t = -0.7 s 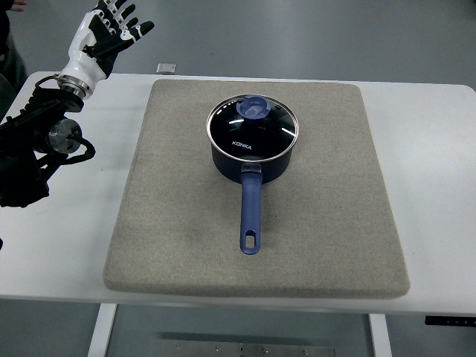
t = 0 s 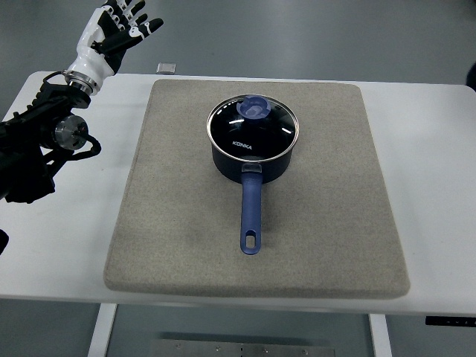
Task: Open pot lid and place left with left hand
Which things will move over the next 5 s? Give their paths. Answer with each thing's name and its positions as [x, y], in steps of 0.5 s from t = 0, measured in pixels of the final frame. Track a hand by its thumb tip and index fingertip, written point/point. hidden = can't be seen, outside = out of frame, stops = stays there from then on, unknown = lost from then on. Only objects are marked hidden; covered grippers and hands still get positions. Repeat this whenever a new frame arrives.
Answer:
glass pot lid with blue knob: [253, 128] [253, 128] [253, 128] [253, 128] [253, 128] [253, 128] [252, 128] [249, 129] [222, 109] [187, 86] [158, 103]
white and black robot hand: [161, 22]/[144, 3] [191, 55]/[194, 4] [213, 77]/[238, 9] [219, 92]/[267, 38] [225, 114]/[281, 81] [232, 120]/[286, 93] [231, 122]/[280, 102] [236, 122]/[271, 105] [211, 104]/[240, 87] [178, 84]/[202, 67] [149, 101]/[169, 85]

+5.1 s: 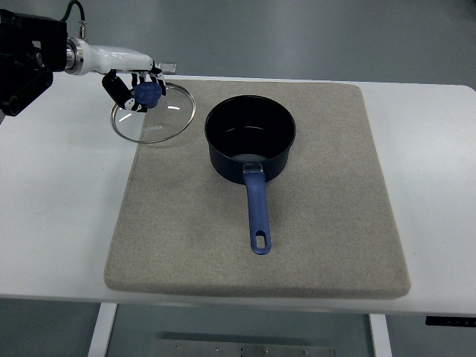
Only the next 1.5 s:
glass pot lid with blue knob: [153, 112] [170, 136] stops
white and black robot hand: [145, 111]/[164, 94] [167, 129]/[200, 91] [168, 85]/[175, 56] [169, 42]/[151, 20]

